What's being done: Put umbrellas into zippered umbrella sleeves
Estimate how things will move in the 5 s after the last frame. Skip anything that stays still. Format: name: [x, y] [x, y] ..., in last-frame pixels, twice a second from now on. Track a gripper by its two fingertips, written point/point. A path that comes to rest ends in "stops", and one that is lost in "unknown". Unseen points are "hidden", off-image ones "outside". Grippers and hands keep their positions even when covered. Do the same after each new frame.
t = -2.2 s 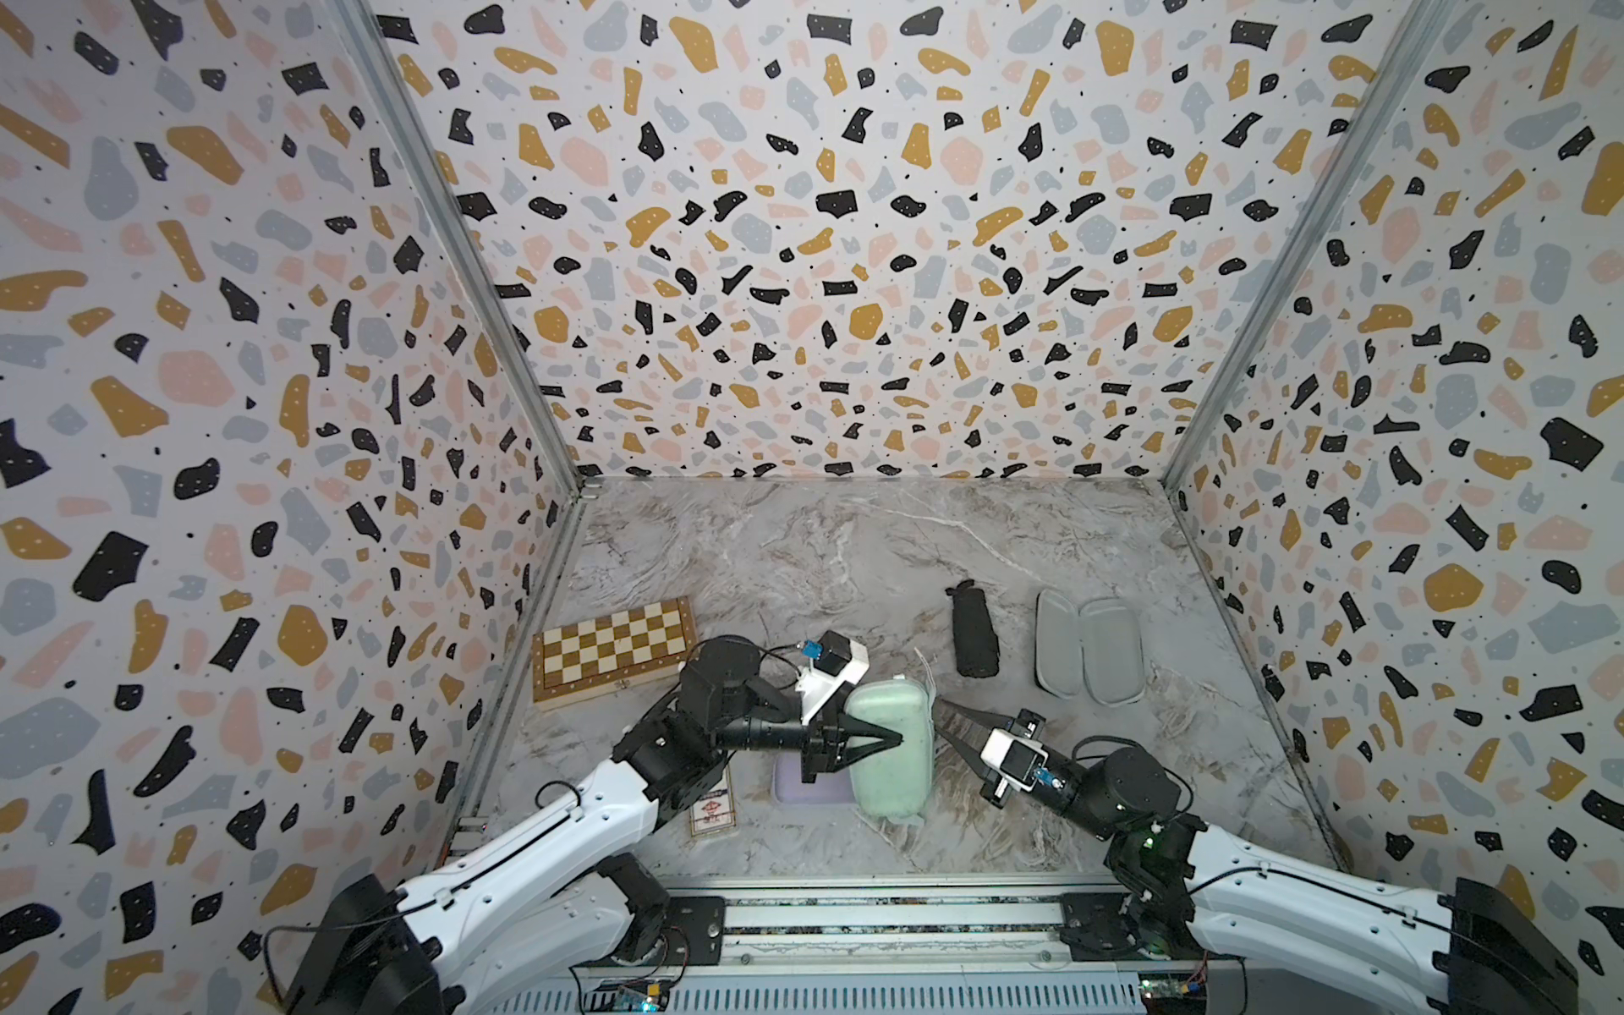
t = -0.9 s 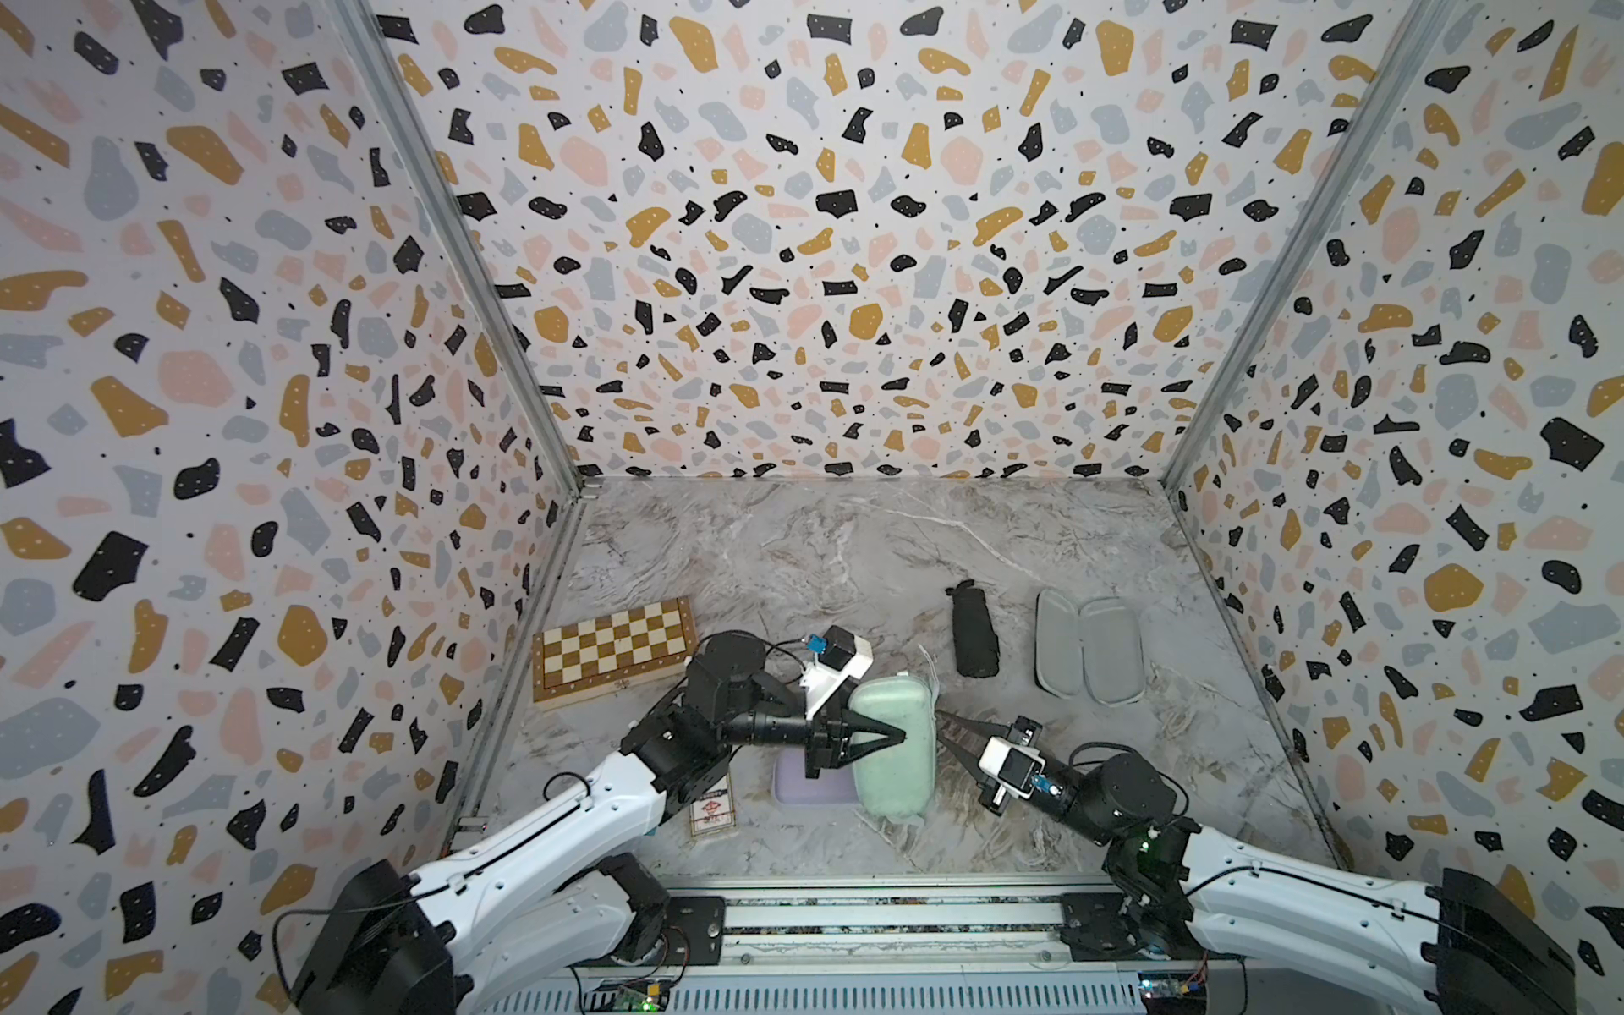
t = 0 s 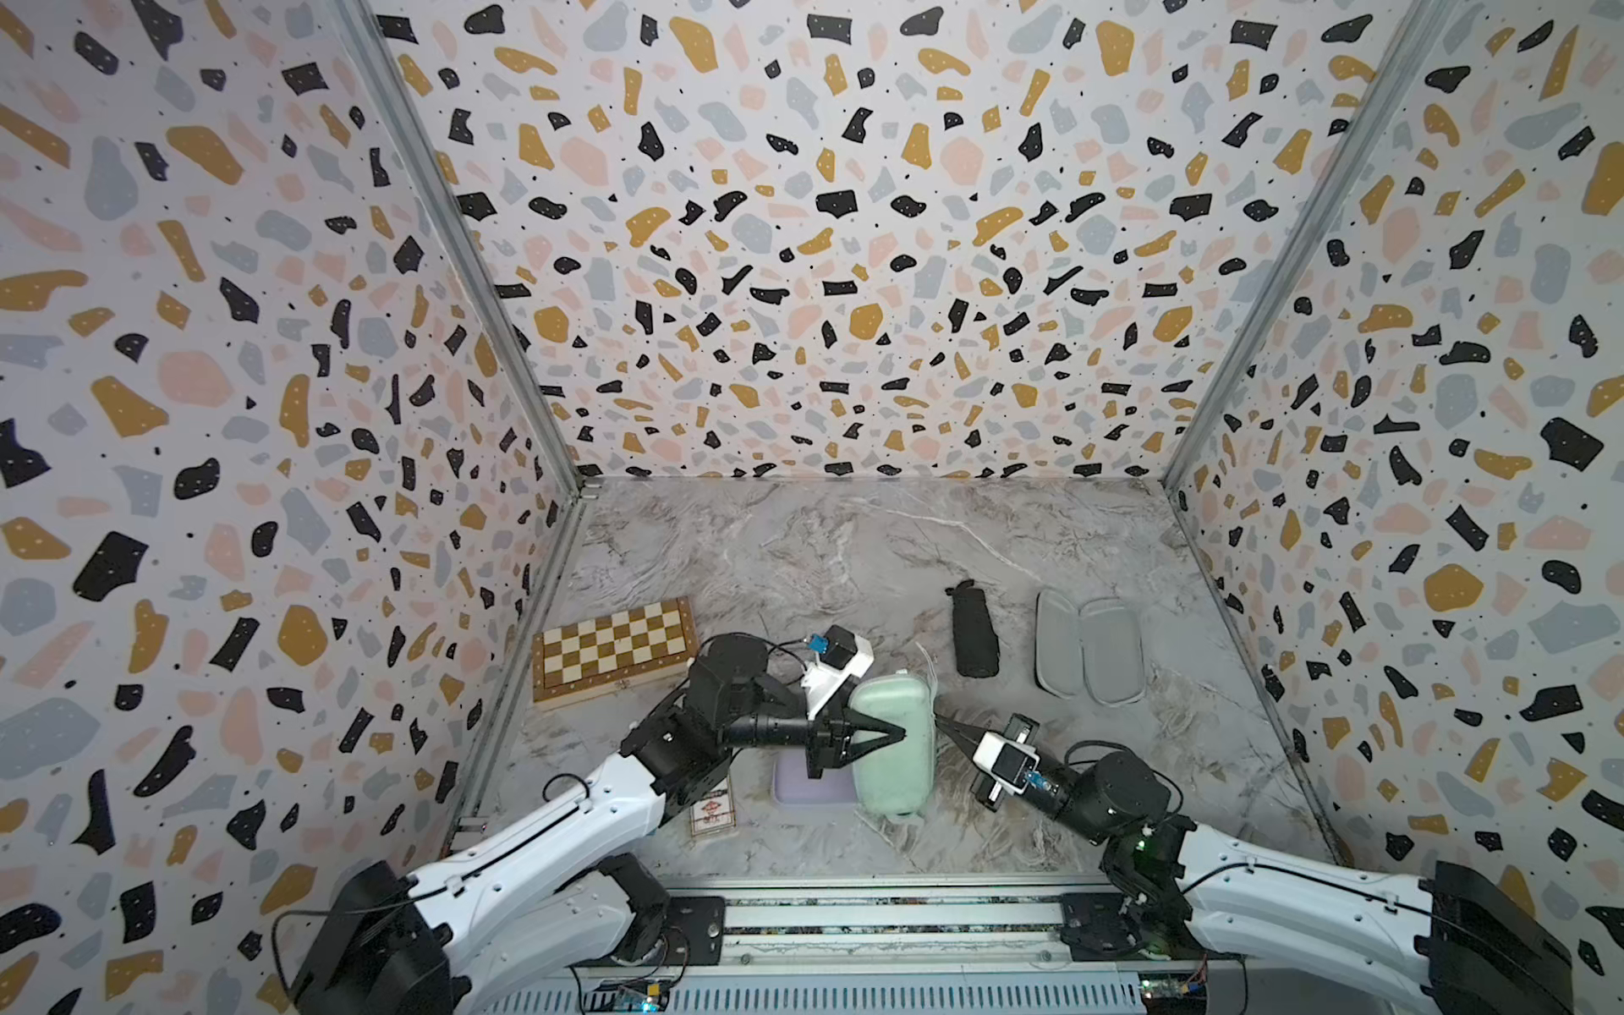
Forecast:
mint green zippered sleeve: [891, 743] [889, 714] [888, 685] [884, 674] [871, 672] [853, 669] [835, 660] [824, 653] [827, 648] [835, 643] [843, 636]
robot's left gripper: [896, 713]/[901, 729] [891, 679]/[899, 693] [883, 653]/[894, 664] [874, 640]/[887, 649] [860, 643]/[873, 651] [842, 639]/[855, 645] [821, 638]/[833, 642] [807, 638]/[821, 638] [807, 645]/[824, 641] [812, 661]/[838, 654] [809, 680]/[847, 673]
robot's right gripper: [931, 719]/[932, 717] [934, 726]/[935, 724] [930, 733]/[930, 731] [909, 743]/[910, 741] [876, 754]/[877, 752] [856, 742]/[857, 741] [843, 726]/[844, 725] [830, 707]/[831, 706] [838, 704]/[839, 703] [866, 682]/[866, 682] [878, 660]/[879, 659]

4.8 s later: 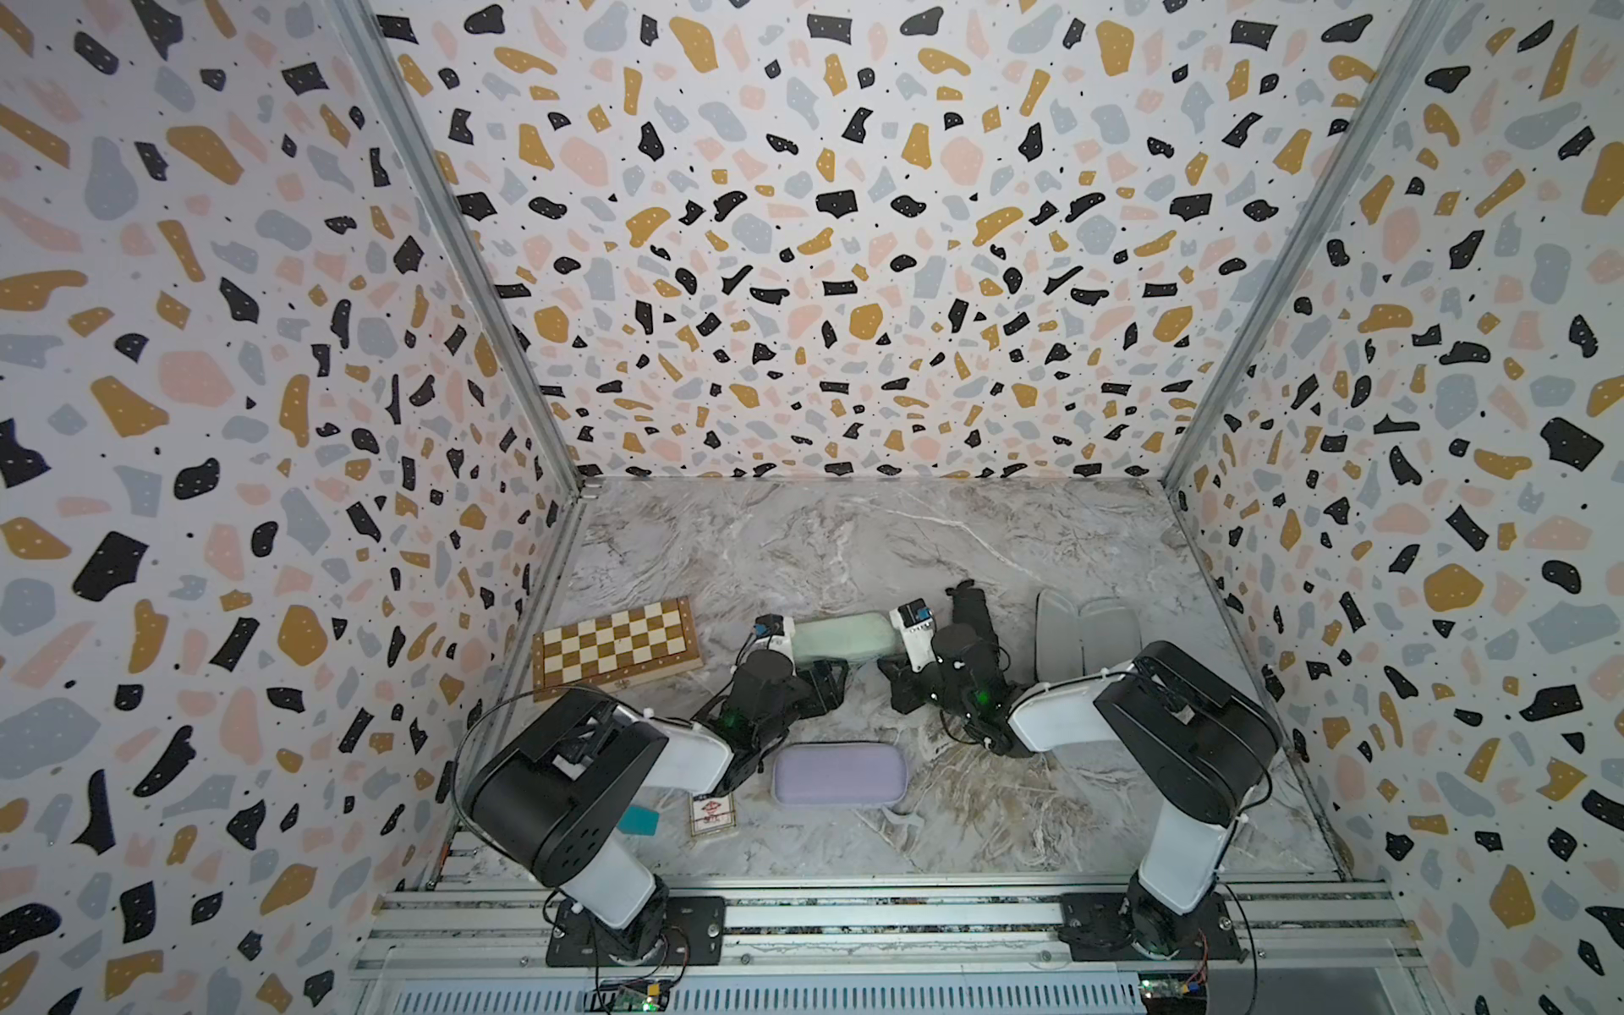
robot's left gripper: [809, 673]/[845, 666] [799, 677]/[844, 670] [800, 626]/[848, 630] [839, 613]/[876, 616] [855, 621]/[881, 622] [859, 620]/[875, 619] [856, 621]/[872, 620] [855, 624]/[866, 622] [837, 621]/[848, 617] [807, 628]/[839, 616] [809, 590]/[846, 584]
robot's right gripper: [878, 664]/[878, 664] [886, 653]/[887, 653] [908, 630]/[909, 630] [900, 622]/[902, 621] [897, 627]/[898, 626] [900, 638]/[901, 637] [893, 660]/[894, 660] [868, 702]/[869, 701] [854, 702]/[855, 701] [863, 693]/[864, 692] [913, 667]/[913, 666]

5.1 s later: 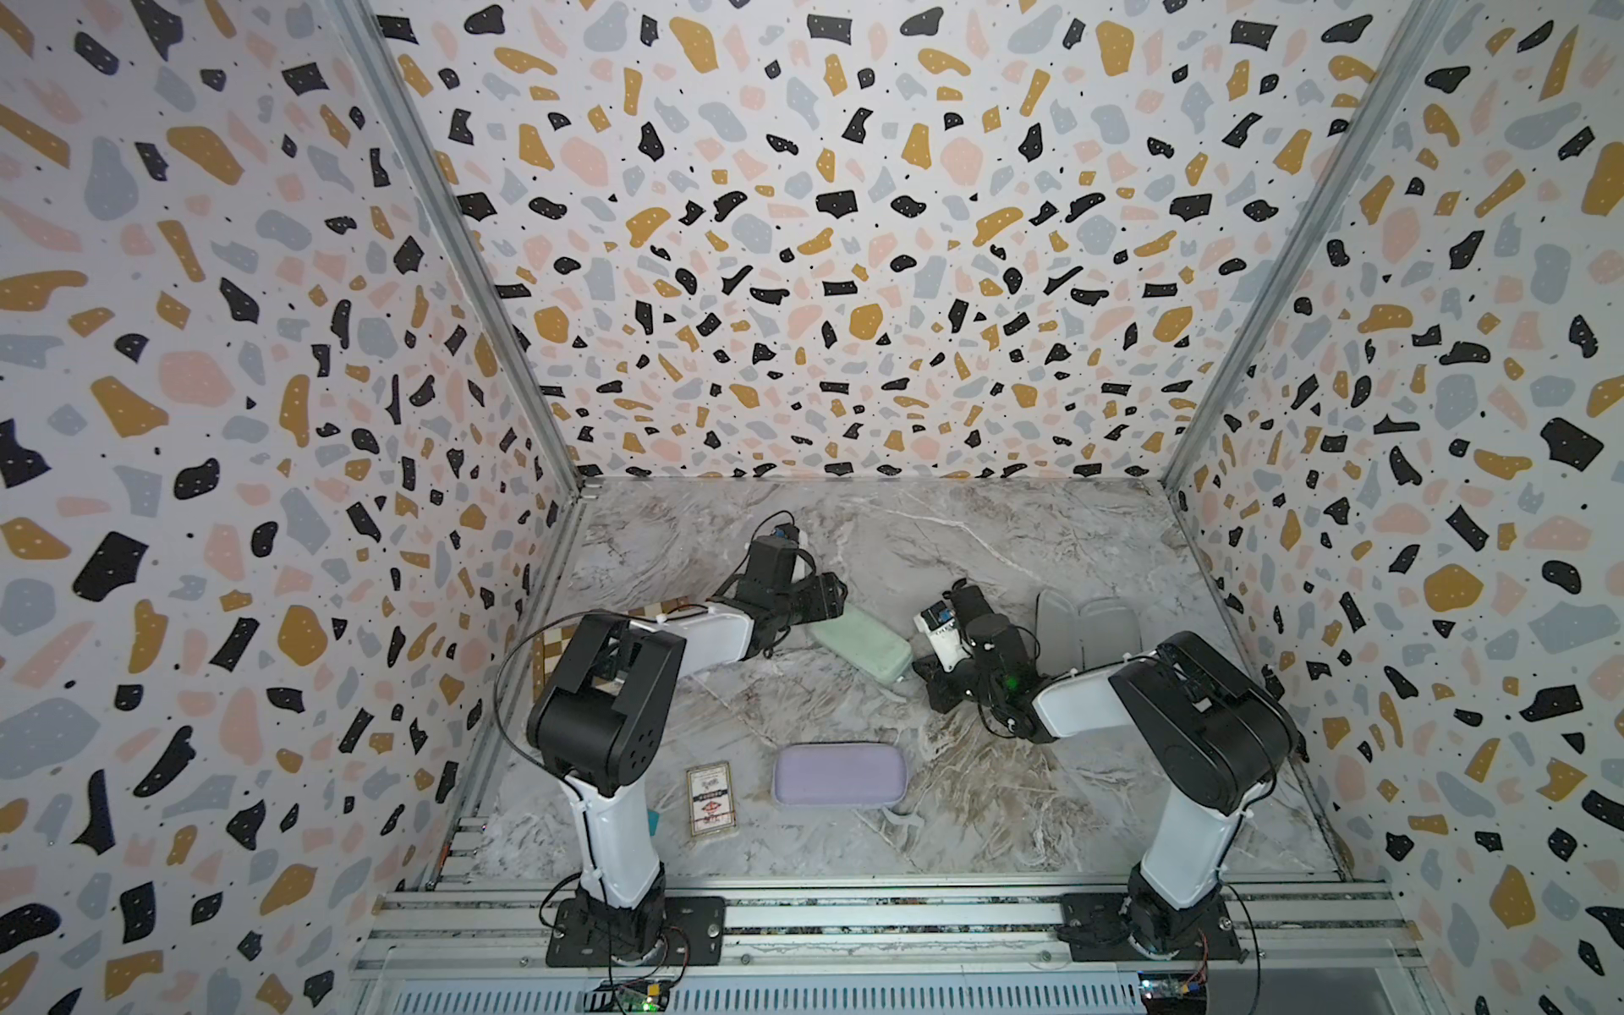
mint green zippered sleeve: [860, 642] [865, 642] [862, 646] [859, 650] [857, 653] [855, 655] [853, 657] [848, 659] [841, 658] [830, 660] [823, 662]
robot's left gripper: [809, 597]/[846, 591] [818, 613]/[839, 609] [819, 611]/[830, 610] [821, 615]/[829, 614] [821, 615]/[828, 614] [812, 620]/[817, 619] [812, 621]/[815, 620] [811, 623]/[814, 623] [803, 625]/[806, 624] [793, 632]/[796, 631] [771, 663]/[794, 657]
robot's right gripper: [913, 667]/[913, 666] [910, 670]/[911, 670] [909, 686]/[909, 685] [886, 708]/[887, 707] [869, 714]/[870, 713] [888, 705]/[889, 704] [885, 712]/[886, 711] [864, 721]/[865, 720] [852, 706]/[853, 705] [843, 711]/[843, 710] [857, 700]/[860, 696]

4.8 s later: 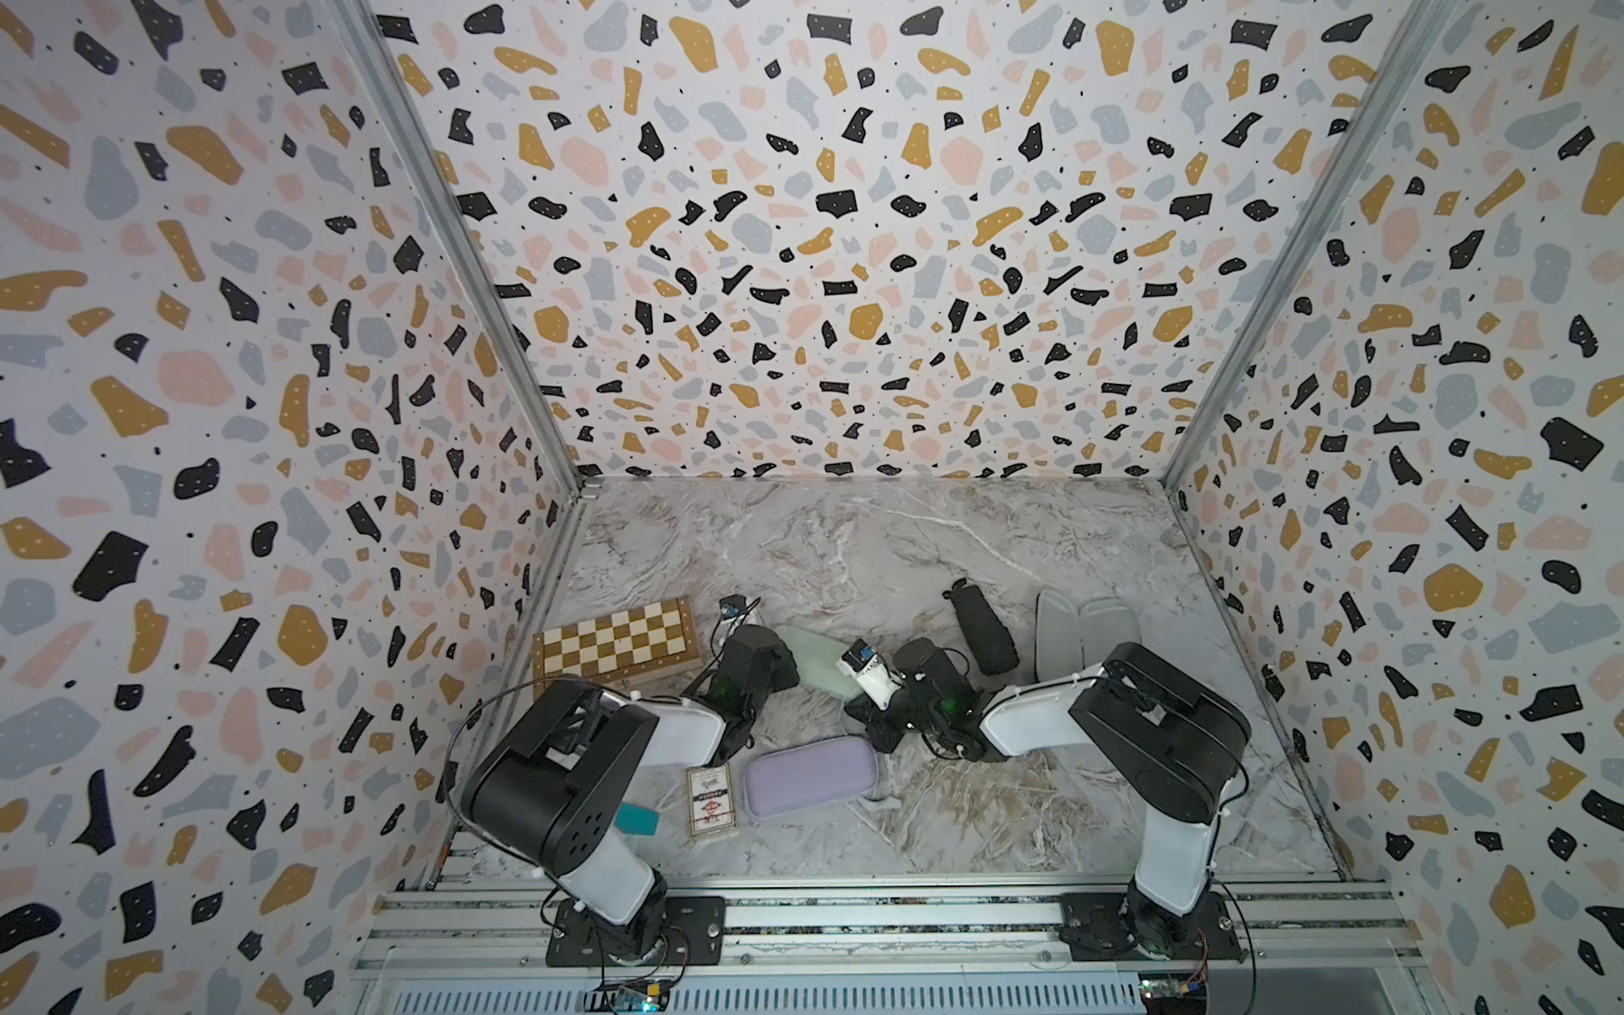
black folded umbrella: [982, 627] [982, 627] [982, 627] [982, 627] [982, 627] [985, 627] [988, 628] [985, 634] [981, 648] [1001, 674] [1028, 690]
robot's left gripper: [773, 651]/[786, 648] [763, 675]/[806, 666] [744, 669]/[803, 661] [824, 628]/[884, 634] [911, 624]/[969, 628] [942, 633]/[996, 639] [961, 632]/[1014, 638] [975, 628]/[1005, 632] [957, 641]/[984, 646] [1018, 653]/[1025, 656] [1002, 652]/[1033, 662]
robot's right gripper: [847, 708]/[848, 707] [862, 707]/[876, 692] [875, 692]/[919, 657] [981, 589]/[1038, 584] [1049, 542]/[1109, 559] [1075, 585]/[1138, 606] [1073, 596]/[1136, 616] [1069, 597]/[1131, 617] [1070, 593]/[1132, 612] [1081, 587]/[1142, 608] [1084, 587]/[1144, 609]

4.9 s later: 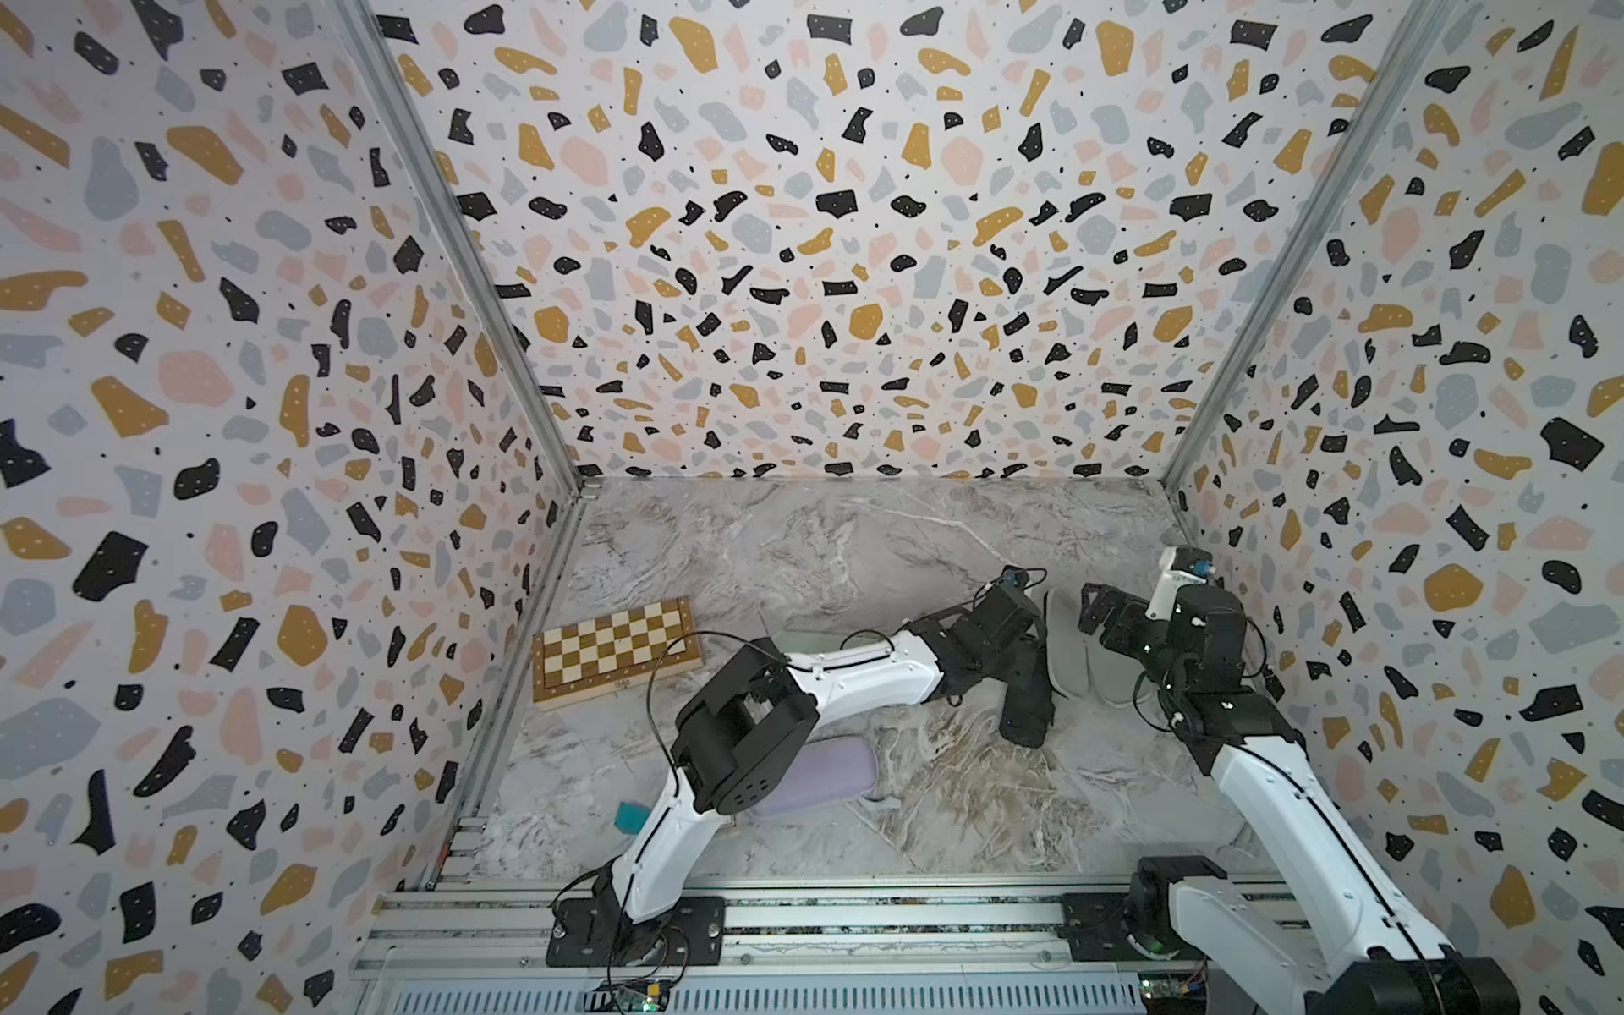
black folded umbrella: [1028, 690] [1031, 689] [1035, 688] [997, 674] [1023, 656] [1043, 654] [1028, 654] [970, 650] [934, 647] stops
black sleeve with grey lining: [1096, 647] [1096, 647] [1096, 647] [1096, 647] [1096, 647] [1082, 647] [1051, 646] [996, 641] [959, 637] stops
robot's left gripper: [1011, 645]/[1035, 653] [1003, 694]/[1045, 713] [1006, 694]/[1048, 717] [974, 678]/[1000, 690] [1007, 651]/[1034, 660] [1073, 648]/[1100, 657] [1028, 658]/[1054, 666] [940, 657]/[966, 662] [924, 648]/[969, 654] [920, 613]/[957, 620] [915, 580]/[939, 584]
robot's right gripper: [1084, 587]/[1145, 609] [1080, 590]/[1139, 610] [1079, 591]/[1138, 612] [1077, 591]/[1135, 612] [1104, 582]/[1164, 607] [1116, 585]/[1176, 612] [1098, 593]/[1154, 619] [1067, 597]/[1123, 618] [1038, 610]/[1092, 628] [1034, 610]/[1083, 627] [1026, 615]/[1066, 629]

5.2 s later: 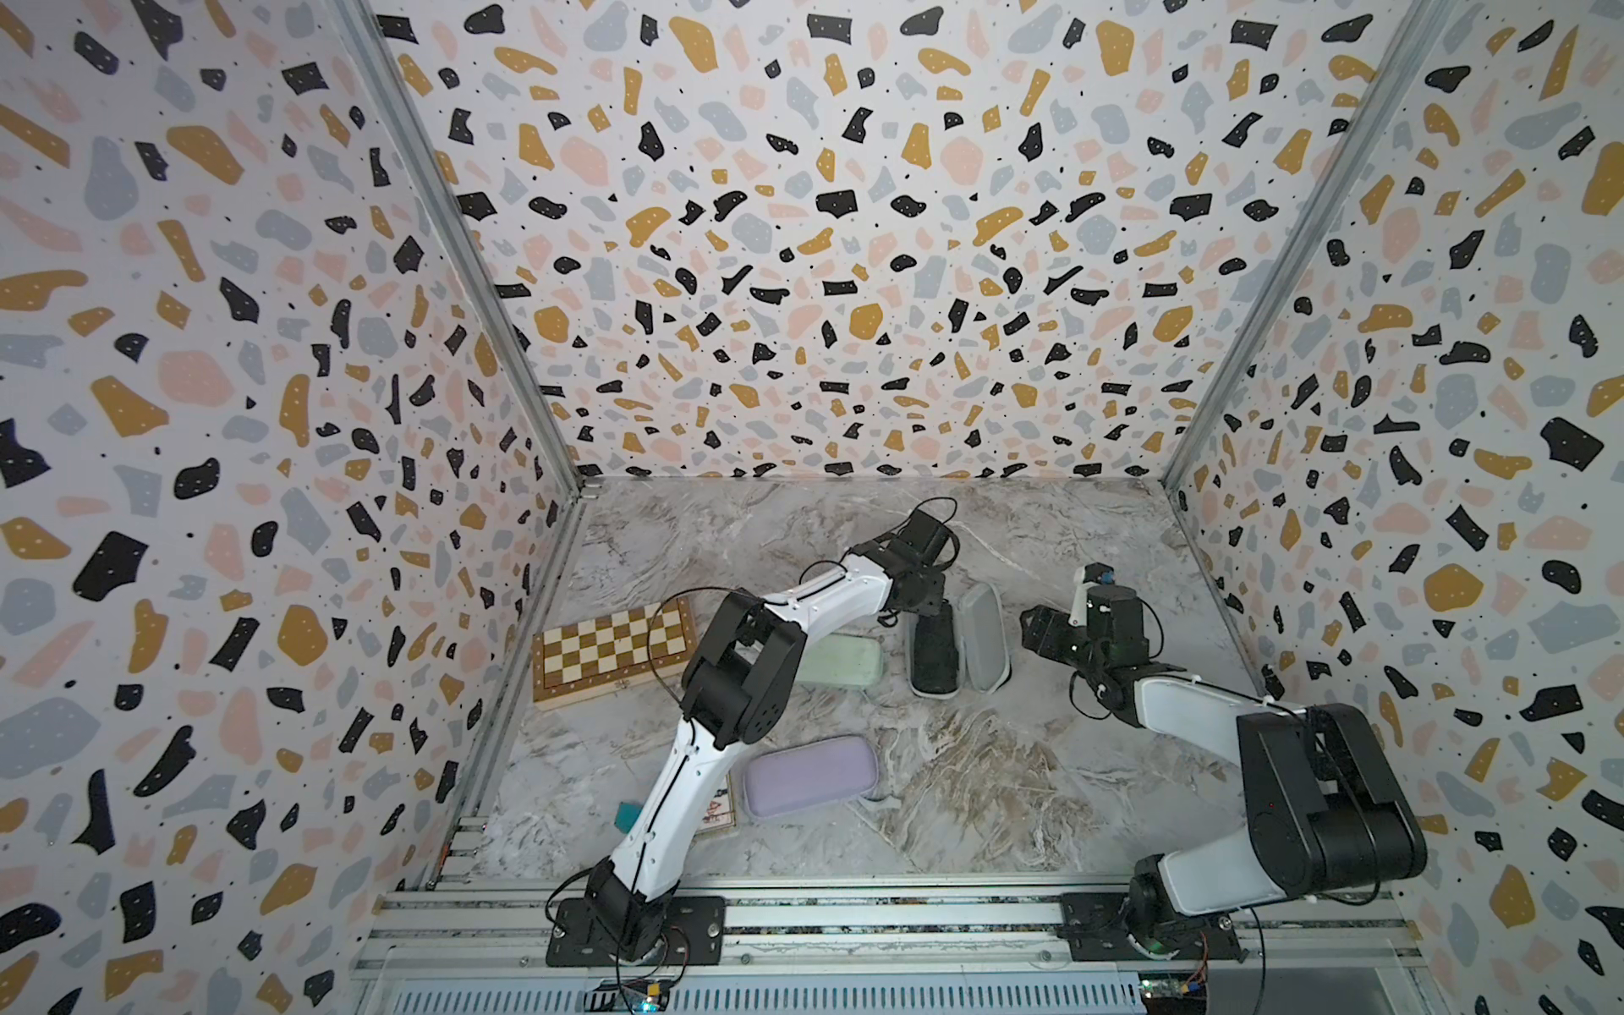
robot's left gripper: [913, 595]/[931, 599] [900, 608]/[925, 613] [873, 617]/[899, 621] [864, 633]/[888, 637] [902, 650]/[924, 655] [906, 653]/[923, 656] [908, 656]/[920, 658] [910, 661]/[913, 661] [909, 664]/[912, 664] [901, 661]/[913, 663] [863, 637]/[912, 651]
robot's right gripper: [1021, 616]/[1061, 629] [1003, 621]/[1042, 631] [981, 621]/[1019, 626] [928, 641]/[973, 637] [934, 641]/[978, 638] [958, 646]/[1001, 647] [935, 659]/[966, 659] [927, 672]/[947, 673] [918, 672]/[936, 673] [929, 668]/[941, 669] [958, 644]/[971, 642]

